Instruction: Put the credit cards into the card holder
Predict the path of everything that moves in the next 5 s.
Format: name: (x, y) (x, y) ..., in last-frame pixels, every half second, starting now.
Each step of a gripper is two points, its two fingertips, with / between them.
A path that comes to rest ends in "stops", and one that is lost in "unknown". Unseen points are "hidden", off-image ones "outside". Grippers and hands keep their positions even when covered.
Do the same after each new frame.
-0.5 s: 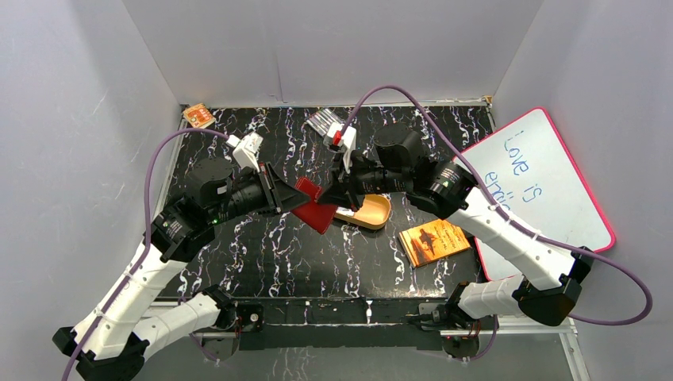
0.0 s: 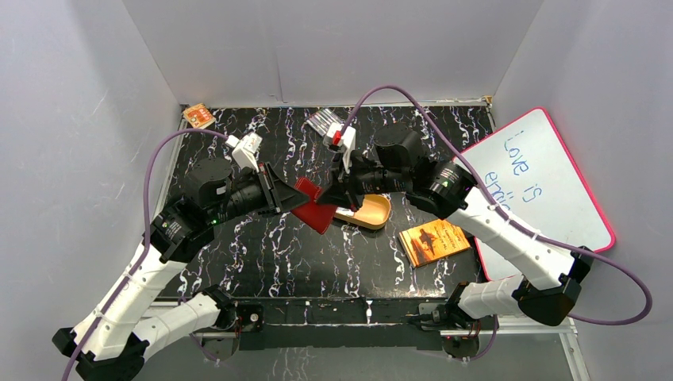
red card holder: (314, 205) (314, 205) (314, 205) (313, 206) (313, 207) (309, 212) (300, 225) stops
robot's left gripper: (308, 196)/(309, 196) (307, 196)/(308, 196) (308, 196)/(309, 196) (310, 196)/(312, 196) (308, 198)/(309, 198) (303, 201)/(304, 201) (288, 222)/(289, 223) stops
robot's right gripper: (318, 200)/(318, 200) (315, 201)/(315, 201) (315, 201)/(315, 201) (311, 205)/(311, 205) (308, 213)/(310, 207) (331, 207)/(340, 181) (322, 232)/(328, 206) (317, 238)/(317, 217) (311, 236)/(311, 225) (308, 235)/(308, 226) (308, 236)/(307, 231)

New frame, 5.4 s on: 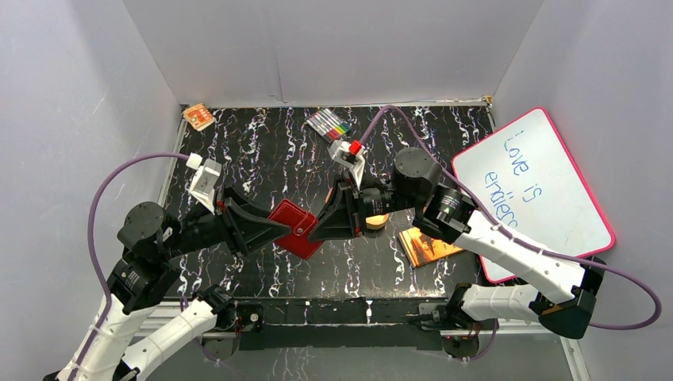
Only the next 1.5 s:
red card holder: (297, 228) (297, 214) (297, 200) (294, 196)
robot's left gripper: (291, 218)/(292, 225) (275, 200)/(282, 219) (297, 194)/(299, 205) (296, 198)/(297, 205)
robot's right gripper: (308, 236)/(307, 233) (314, 213)/(314, 210) (308, 206)/(308, 203) (305, 206)/(305, 204)

